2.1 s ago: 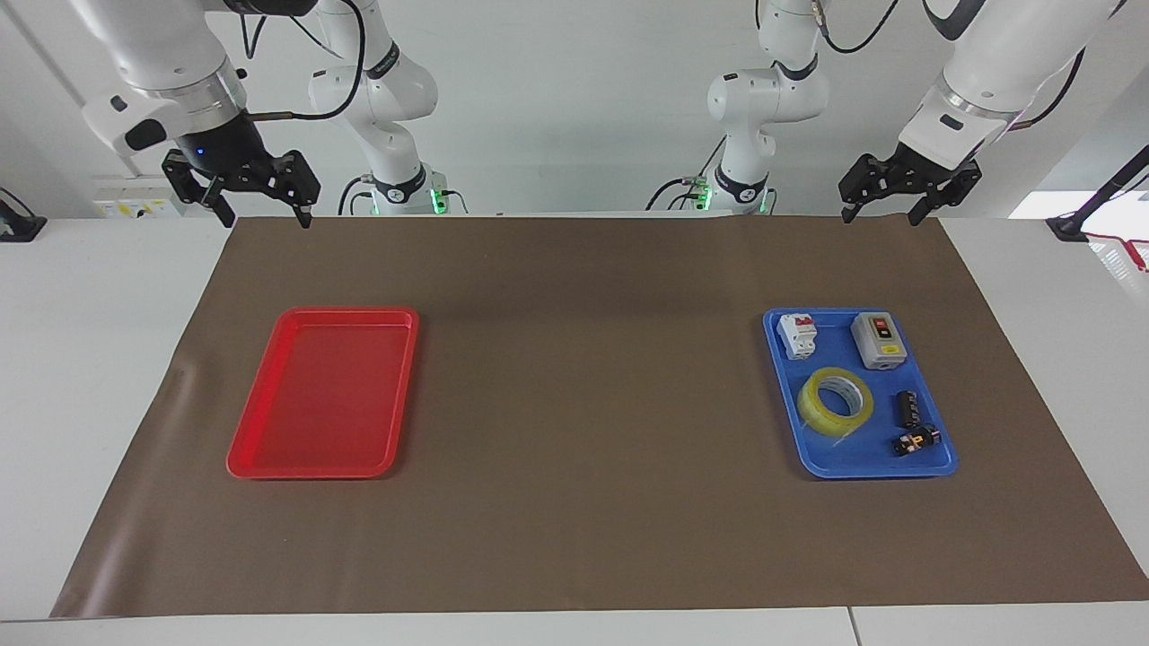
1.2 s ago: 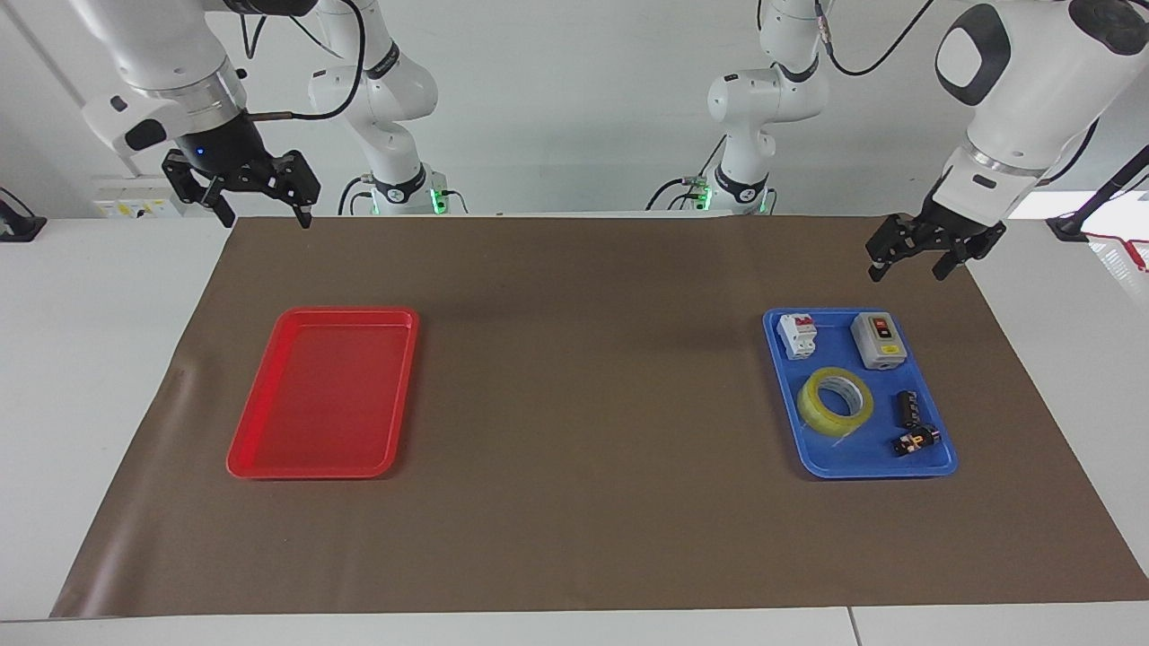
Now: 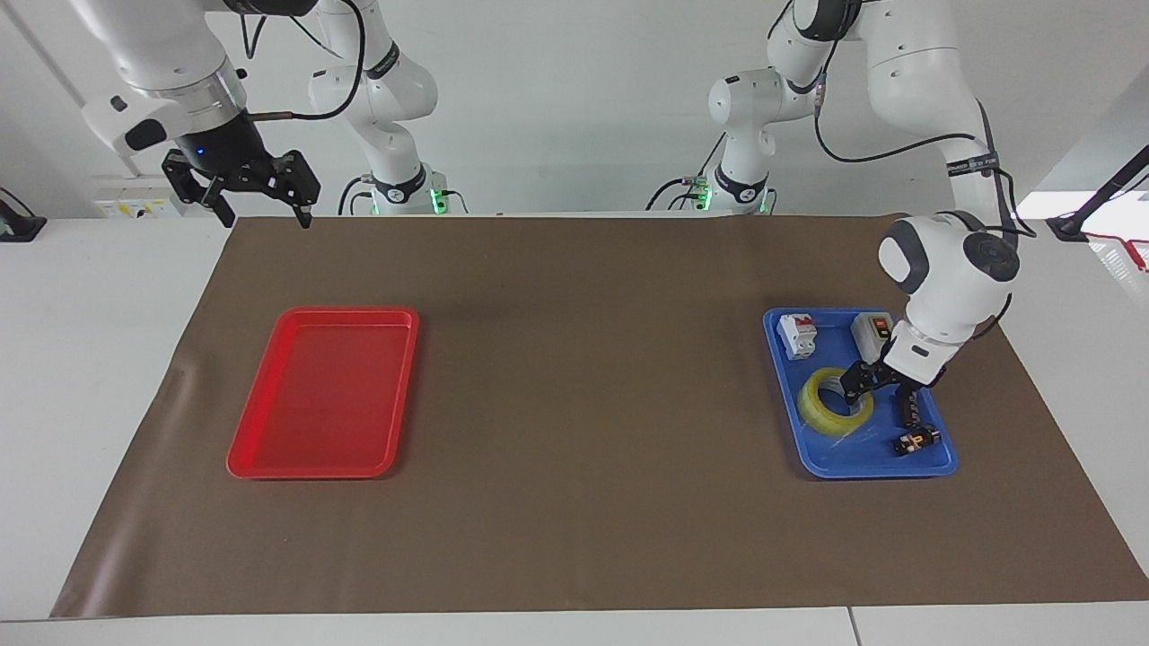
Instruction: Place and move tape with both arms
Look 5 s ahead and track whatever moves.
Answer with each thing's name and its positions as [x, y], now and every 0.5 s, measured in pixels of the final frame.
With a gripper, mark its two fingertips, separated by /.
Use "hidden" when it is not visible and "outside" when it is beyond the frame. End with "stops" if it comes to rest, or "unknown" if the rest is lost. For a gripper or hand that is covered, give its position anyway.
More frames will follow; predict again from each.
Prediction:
yellow tape roll: [835, 402] [835, 402] [835, 401] [704, 392] [596, 387] [597, 400] stops
robot's left gripper: [855, 400]/[903, 396] [852, 413]/[879, 409] [864, 402]/[875, 401] [719, 387]/[730, 383] [611, 389]/[621, 385] [611, 398]/[628, 391] [635, 398]/[681, 378] [784, 337]/[837, 321] [858, 249]/[917, 245] [851, 221]/[911, 218] [862, 210]/[923, 208]
robot's right gripper: [232, 221]/[304, 222] [232, 221]/[304, 222] [232, 221]/[304, 222] [232, 221]/[304, 222] [232, 221]/[304, 222] [232, 221]/[304, 222] [232, 221]/[304, 222] [243, 226]/[314, 225] [354, 269]/[420, 261] [509, 354]/[565, 351] [542, 402]/[595, 399]

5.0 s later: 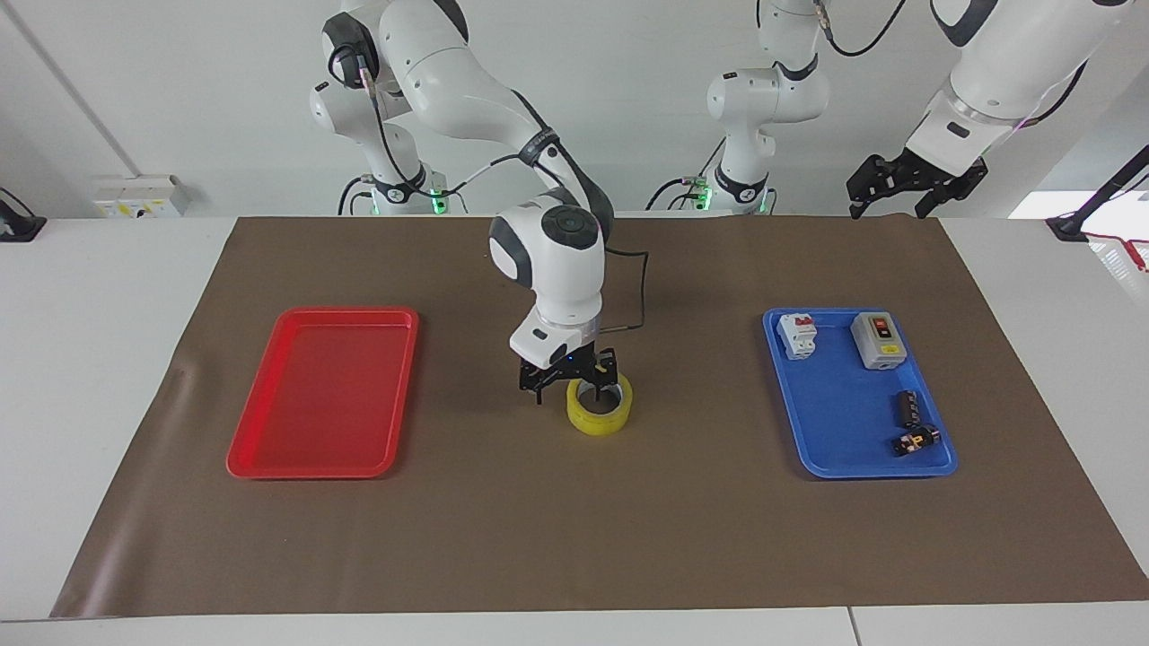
yellow tape roll: [600, 400] [600, 400] [599, 399] [593, 390] [480, 388] [339, 370] [336, 374] [339, 380] stops
robot's right gripper: [542, 402]/[595, 399] [547, 404]/[595, 395] [557, 414]/[589, 407] [561, 404]/[573, 402] [441, 397]/[455, 397] [305, 383]/[319, 382] [304, 387]/[317, 385] [308, 395]/[321, 394] [300, 397]/[329, 394] [260, 369]/[320, 370] [235, 266]/[303, 273]

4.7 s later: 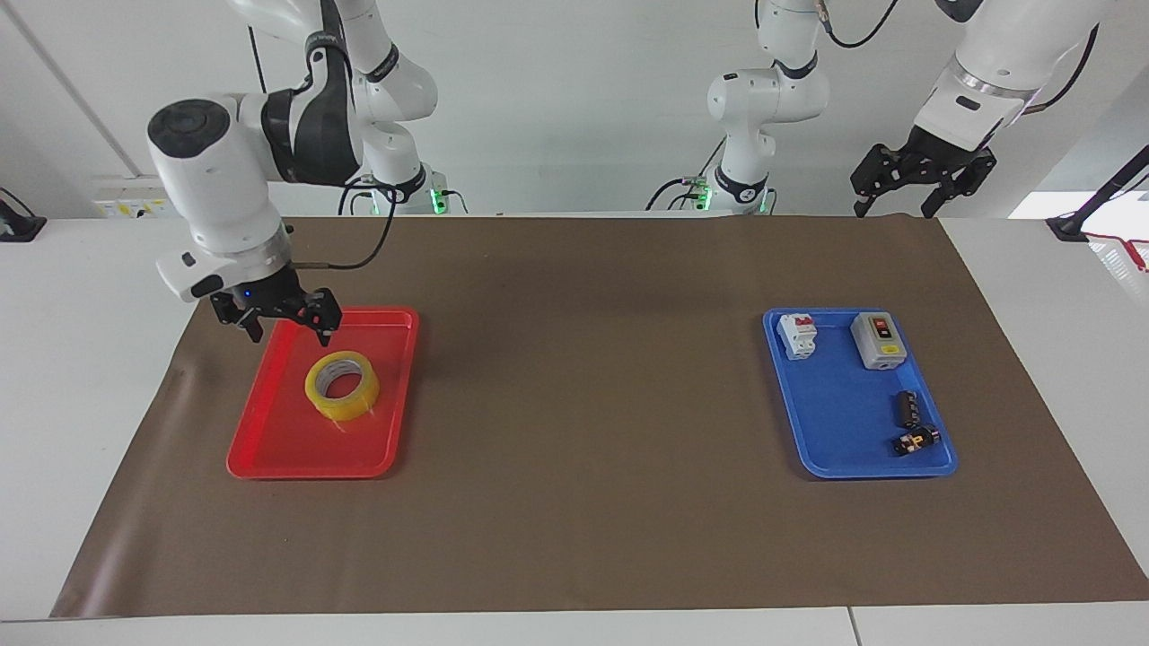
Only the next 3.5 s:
robot's right gripper: [259, 336]/[322, 340] [228, 225]/[298, 232] [233, 225]/[304, 229] [253, 226]/[324, 227] stops

